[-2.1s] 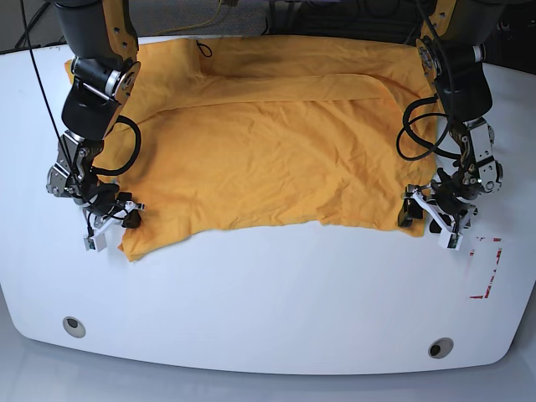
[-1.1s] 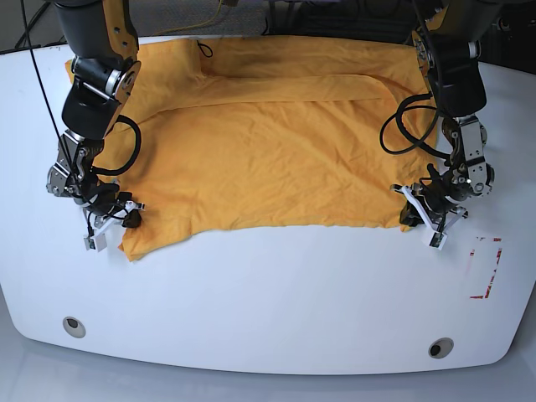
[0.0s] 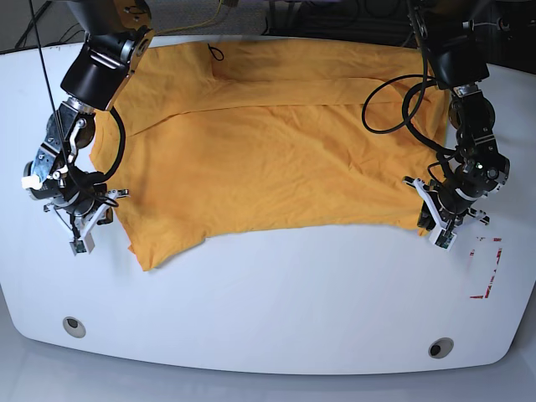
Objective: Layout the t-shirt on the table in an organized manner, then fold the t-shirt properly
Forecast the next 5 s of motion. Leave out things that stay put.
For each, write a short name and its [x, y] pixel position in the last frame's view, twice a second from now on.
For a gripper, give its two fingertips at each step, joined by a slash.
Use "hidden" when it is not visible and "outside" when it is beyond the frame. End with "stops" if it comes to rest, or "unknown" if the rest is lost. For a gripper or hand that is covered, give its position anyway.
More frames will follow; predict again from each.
robot's right gripper: [107, 222]/[105, 222] [140, 231]/[115, 231] [140, 244]/[119, 237] [153, 239]/[132, 233] [150, 232]/[144, 231] [149, 234]/[136, 231] [137, 241]/[112, 236] [137, 234]/[114, 227] [154, 235]/[130, 228] [148, 229]/[142, 227] [119, 235]/[118, 235]

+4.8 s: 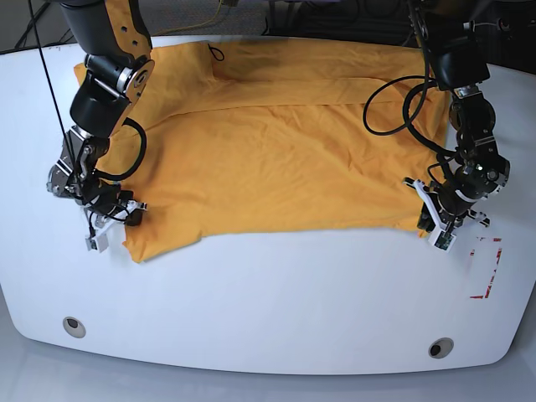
orange t-shirt: [260, 140] [260, 144] [261, 134] [260, 119] [258, 113] stops
robot's left gripper: [424, 231]/[421, 229] [426, 242]/[423, 241] [426, 225]/[423, 224] [428, 180]/[426, 179] [426, 142]/[424, 141] [435, 147]/[418, 136] [441, 159]/[420, 146] [441, 157]/[421, 144] [442, 164]/[422, 152] stops
robot's right gripper: [137, 225]/[136, 225] [104, 229]/[103, 229] [95, 202]/[94, 203] [102, 165]/[100, 166] [106, 132]/[102, 133] [127, 122]/[89, 128] [113, 171]/[77, 172] [126, 191]/[97, 183] [134, 193]/[105, 184] [132, 179]/[112, 174] [133, 171]/[132, 171]

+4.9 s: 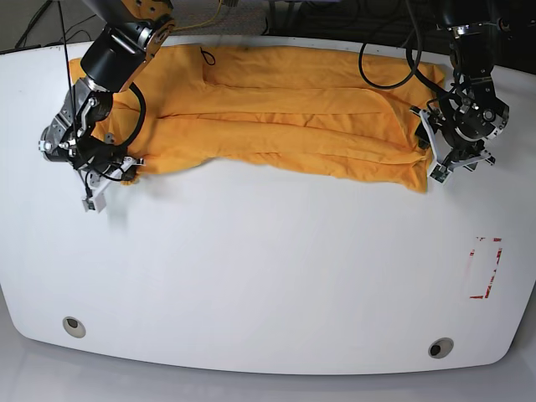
robot's left gripper: [442, 164]/[422, 151] [441, 164]/[421, 151] [439, 158]/[419, 146] [438, 161]/[418, 149] [437, 163]/[416, 151] [437, 163]/[416, 151] [430, 167]/[410, 154] stops
robot's right gripper: [132, 174]/[131, 174] [129, 181]/[128, 181] [174, 140]/[173, 141] [191, 101]/[190, 101] [190, 86]/[188, 89] [198, 53]/[185, 74] [203, 68]/[190, 91] [196, 120]/[180, 142] [180, 141]/[169, 149] [172, 120]/[171, 120] [180, 97]/[180, 97]

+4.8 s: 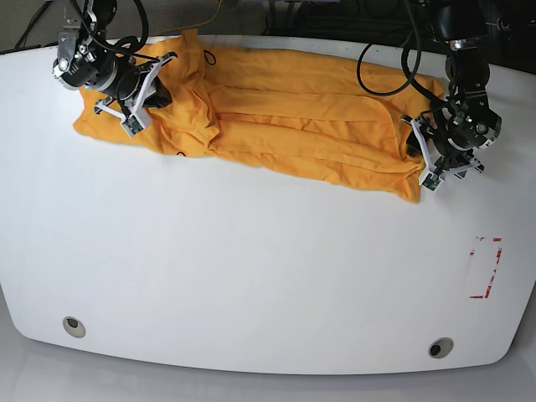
orange t-shirt: [262, 111] [262, 111] [261, 111] [261, 111] [261, 111] [261, 111] [260, 115] [255, 130] [252, 135] stops
robot's left gripper: [431, 170]/[410, 158] [429, 173]/[409, 160] [427, 173]/[407, 161] [426, 201]/[408, 190] [405, 208]/[395, 201] [396, 169]/[393, 167] [395, 153]/[392, 151] [397, 164]/[394, 162] [420, 201]/[411, 194] [457, 224]/[419, 209] [446, 201]/[411, 187]
robot's right gripper: [168, 105]/[168, 105] [205, 88]/[205, 88] [237, 91]/[237, 91] [159, 137]/[158, 137] [140, 127]/[139, 128] [155, 100]/[154, 100] [154, 99]/[154, 100] [148, 130]/[147, 130] [144, 139]/[144, 139] stops

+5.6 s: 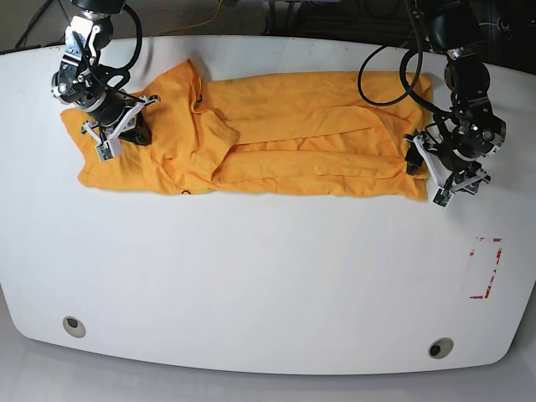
robot's left gripper: [439, 193]/[409, 178] [441, 192]/[411, 176] [439, 185]/[410, 170] [442, 184]/[412, 168] [443, 185]/[413, 168] [445, 178]/[416, 161] [433, 176]/[404, 158] [432, 181]/[403, 163] [428, 178]/[408, 165] stops

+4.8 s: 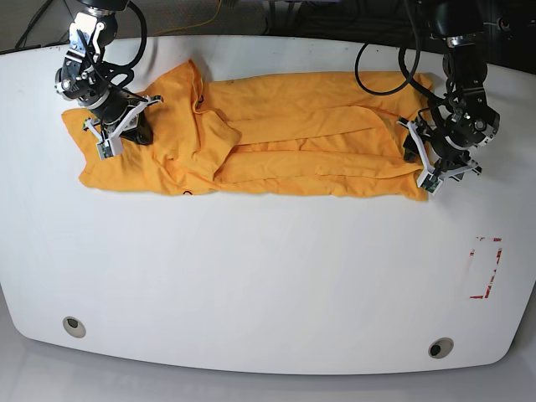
orange t-shirt: [252, 136] [252, 136] [252, 136] [254, 137] [255, 136] [255, 133] [255, 134] [256, 132] [250, 125] stops
robot's left gripper: [426, 176]/[407, 164] [424, 176]/[408, 166] [419, 176]/[417, 175] [427, 185]/[425, 184] [439, 161]/[437, 160] [450, 131]/[449, 129] [448, 109]/[446, 108] [476, 126]/[451, 112] [492, 175]/[464, 163] [469, 175]/[440, 165] [454, 167]/[425, 157]
robot's right gripper: [148, 138]/[147, 138] [148, 138]/[148, 138] [148, 138]/[148, 138] [148, 138]/[148, 138] [148, 138]/[148, 138] [148, 137]/[148, 138] [149, 137]/[148, 138] [148, 138]/[148, 138] [139, 127]/[127, 130] [142, 140]/[110, 150] [152, 136]/[120, 145]

